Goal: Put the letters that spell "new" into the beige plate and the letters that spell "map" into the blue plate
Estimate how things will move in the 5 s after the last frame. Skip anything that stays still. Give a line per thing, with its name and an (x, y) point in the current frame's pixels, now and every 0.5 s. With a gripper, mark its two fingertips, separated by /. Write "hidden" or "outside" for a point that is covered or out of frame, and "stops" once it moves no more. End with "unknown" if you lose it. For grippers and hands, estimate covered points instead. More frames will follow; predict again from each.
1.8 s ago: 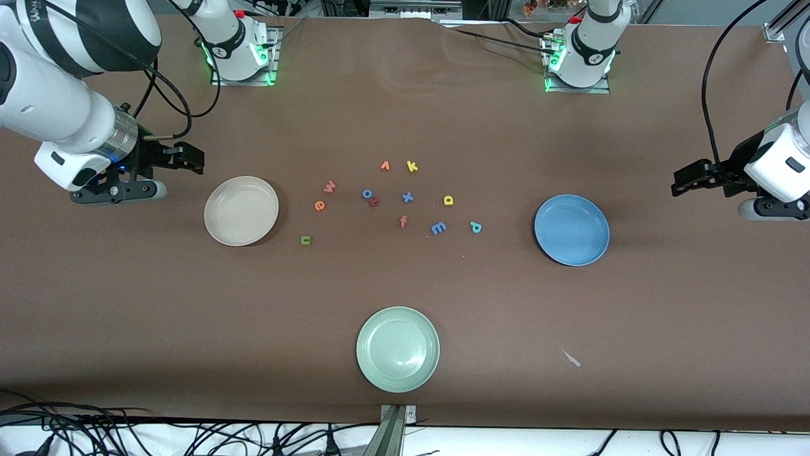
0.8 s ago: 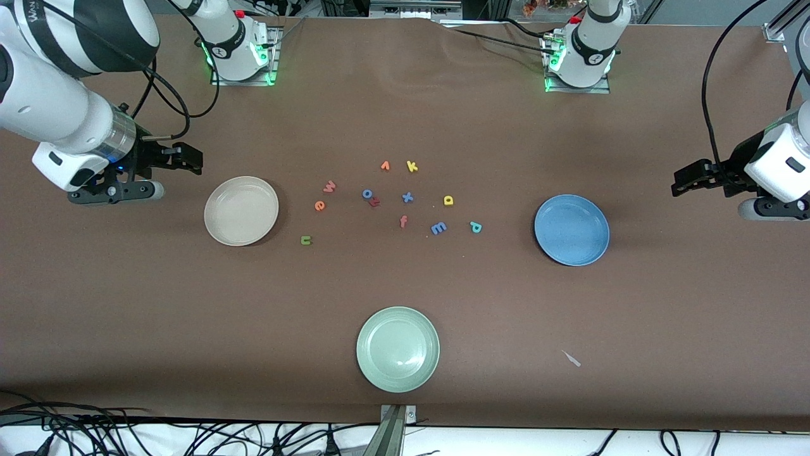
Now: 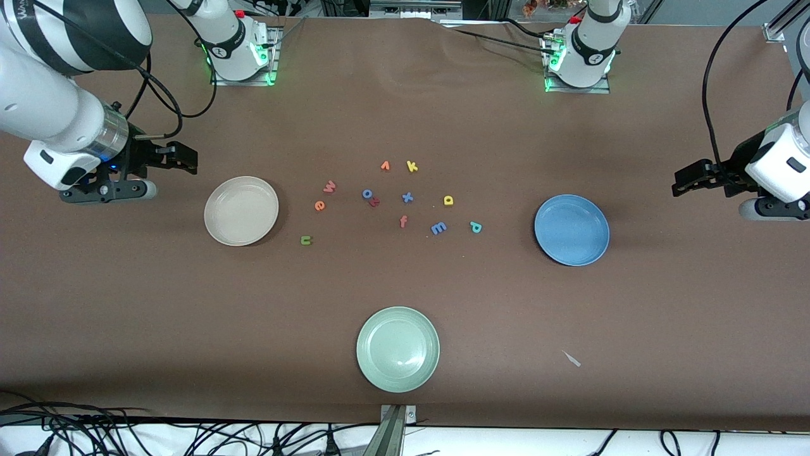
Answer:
robot's left gripper: (675, 191)/(724, 192) (675, 191)/(724, 192) (675, 191)/(724, 192) (675, 191)/(724, 192) (675, 191)/(724, 192) (675, 191)/(724, 192) (675, 191)/(724, 192) (675, 191)/(724, 192) (637, 207)/(681, 209) (596, 211)/(636, 213) (547, 220)/(586, 215)
robot's right gripper: (147, 173)/(193, 169) (148, 173)/(193, 169) (148, 173)/(194, 169) (155, 178)/(200, 173) (169, 184)/(213, 179) (169, 183)/(213, 178) (176, 185)/(219, 180) (223, 201)/(264, 199) (269, 214)/(305, 210) (281, 229)/(315, 223) (291, 241)/(321, 234)

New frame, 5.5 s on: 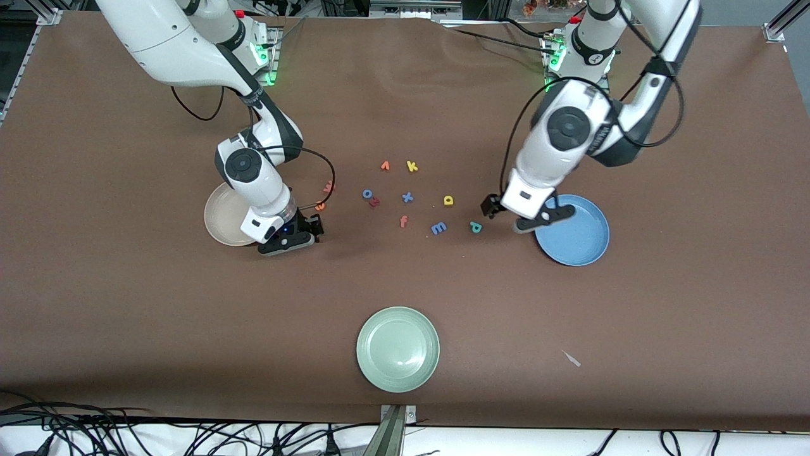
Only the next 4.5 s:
robot's left gripper: (490, 215)/(525, 205) (446, 199)/(477, 191) (435, 201)/(463, 197) (439, 202)/(459, 200) (441, 201)/(455, 200) (442, 200)/(451, 199) (446, 205)/(455, 204) (484, 217)/(494, 217) (537, 224)/(547, 226) (558, 224)/(572, 228)
robot's right gripper: (292, 245)/(316, 239) (296, 246)/(312, 242) (296, 244)/(304, 242) (249, 237)/(259, 235) (248, 221)/(267, 217) (289, 209)/(310, 210) (307, 205)/(328, 208) (312, 201)/(333, 204) stops

